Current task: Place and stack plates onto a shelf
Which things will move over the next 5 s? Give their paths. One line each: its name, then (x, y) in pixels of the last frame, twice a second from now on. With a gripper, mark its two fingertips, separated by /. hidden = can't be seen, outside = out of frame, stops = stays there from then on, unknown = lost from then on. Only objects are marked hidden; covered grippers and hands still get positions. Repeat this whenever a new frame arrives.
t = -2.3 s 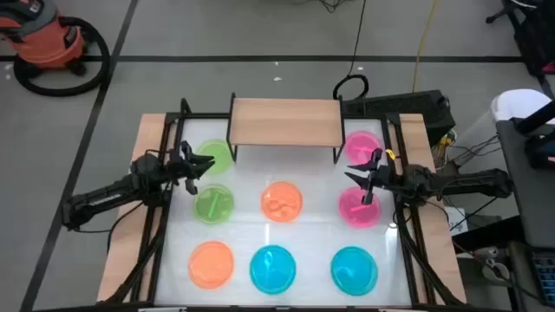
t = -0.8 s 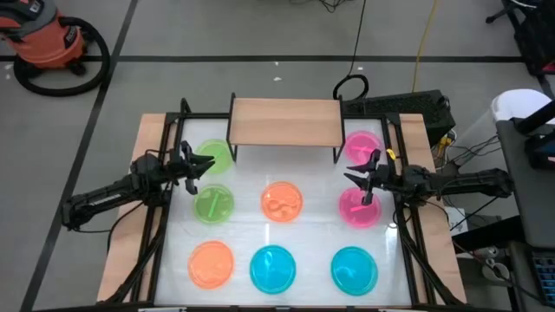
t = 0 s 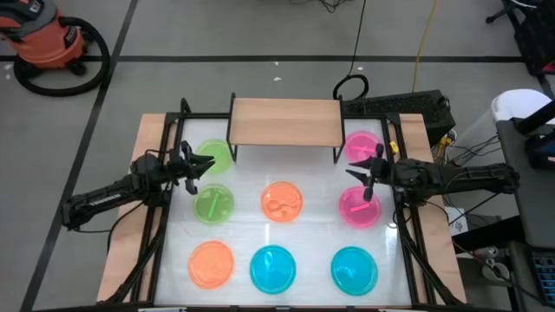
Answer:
robot's right gripper: (346, 169)/(348, 164) (350, 167)/(352, 162) (352, 165)/(354, 160) (343, 177)/(345, 173) (326, 186)/(327, 181) (321, 194)/(321, 189) (322, 198)/(323, 190) (334, 197)/(335, 188) (343, 199)/(344, 191) (318, 203)/(317, 195) (307, 214)/(305, 206)

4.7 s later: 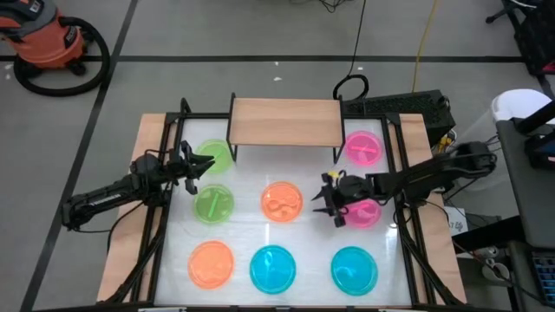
orange plate with tape strip: (282, 201) (282, 201) (280, 200) (279, 197) (280, 195) (286, 197) (298, 183) (302, 179) stops
robot's right gripper: (311, 211)/(309, 202) (303, 217)/(301, 208) (295, 214)/(293, 207) (300, 211)/(299, 209) (300, 209)/(300, 209) (295, 214)/(295, 214) (307, 183)/(307, 183) (311, 182)/(311, 182) (313, 204)/(311, 195) (314, 194)/(312, 187) (309, 198)/(309, 198)

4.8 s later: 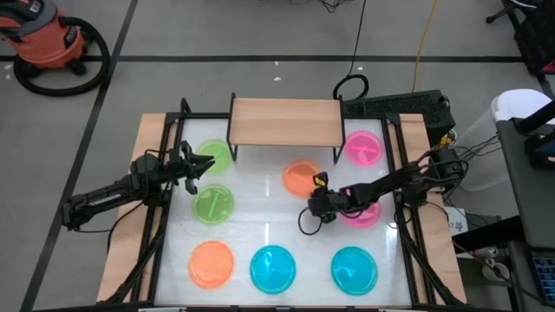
orange plate with tape strip: (303, 179) (300, 176) (304, 156) (313, 127) (315, 123) stops
robot's right gripper: (312, 192)/(312, 192) (304, 206)/(304, 206) (312, 171)/(312, 171) (316, 150)/(316, 150) (315, 137)/(315, 137) (312, 138)/(312, 138) (309, 139)/(310, 133) (304, 168)/(304, 159) (305, 192)/(304, 183) (310, 194)/(310, 185) (321, 191)/(321, 182)

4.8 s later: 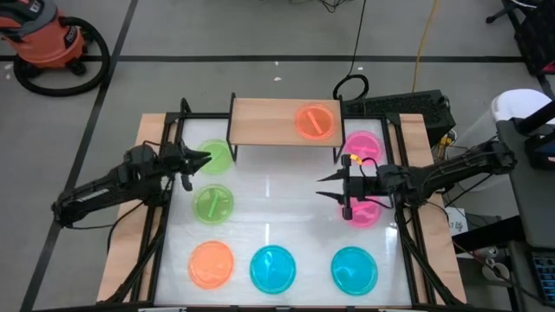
green plate with tape strip: (213, 157) (213, 157) (213, 157) (213, 157) (213, 155) (213, 153) (212, 153) (212, 154) (212, 156) (207, 146) (226, 126)
robot's left gripper: (212, 155)/(213, 159) (215, 155)/(218, 158) (216, 167)/(219, 171) (218, 175)/(220, 178) (217, 173)/(220, 180) (213, 167)/(217, 175) (212, 166)/(216, 173) (216, 171)/(217, 171) (216, 170)/(216, 170) (214, 160)/(214, 160) (226, 139)/(226, 139)
robot's right gripper: (316, 192)/(316, 182) (326, 189)/(326, 179) (329, 188)/(329, 178) stops

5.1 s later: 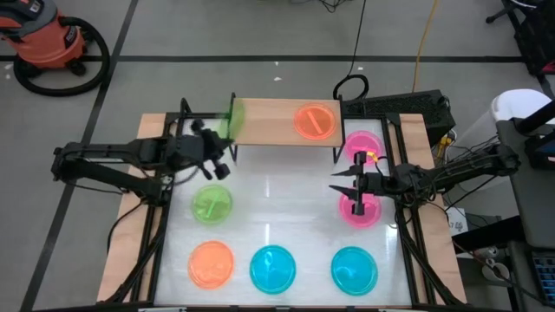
green plate with tape strip: (231, 121) (256, 115) (281, 109) (303, 109) (318, 118) (315, 118) stops
robot's left gripper: (236, 140)/(236, 140) (268, 138)/(268, 138) (286, 132)/(286, 132) (297, 128)/(297, 128) (307, 136)/(307, 136) (305, 132)/(305, 135) (303, 126)/(303, 134) (301, 118)/(302, 131) (269, 109)/(274, 123) (243, 134)/(248, 147) (240, 144)/(245, 157)
robot's right gripper: (329, 185)/(330, 175) (330, 185)/(330, 175) (333, 183)/(333, 174) (344, 185)/(344, 174) (345, 184)/(346, 174) (345, 180)/(346, 170) (345, 180)/(346, 170) (342, 179)/(344, 169) (340, 178)/(342, 168) (339, 172)/(342, 163) (334, 175)/(337, 167)

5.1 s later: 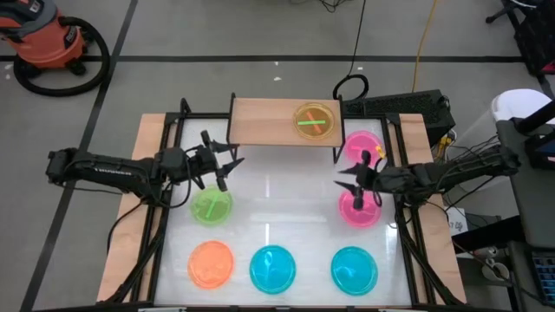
pink plate with tape strip: (360, 206) (360, 206) (360, 206) (360, 206) (360, 206) (359, 207) (348, 211) (332, 206) (320, 157) (315, 115) (313, 117)
robot's right gripper: (335, 181)/(337, 173) (341, 204)/(342, 196) (347, 219)/(347, 212) (358, 236)/(358, 229) (363, 228)/(363, 221) (361, 225)/(361, 225) (354, 232)/(354, 232) (339, 227)/(339, 227) (319, 188)/(319, 188) (315, 136)/(315, 136) (311, 134)/(311, 134)

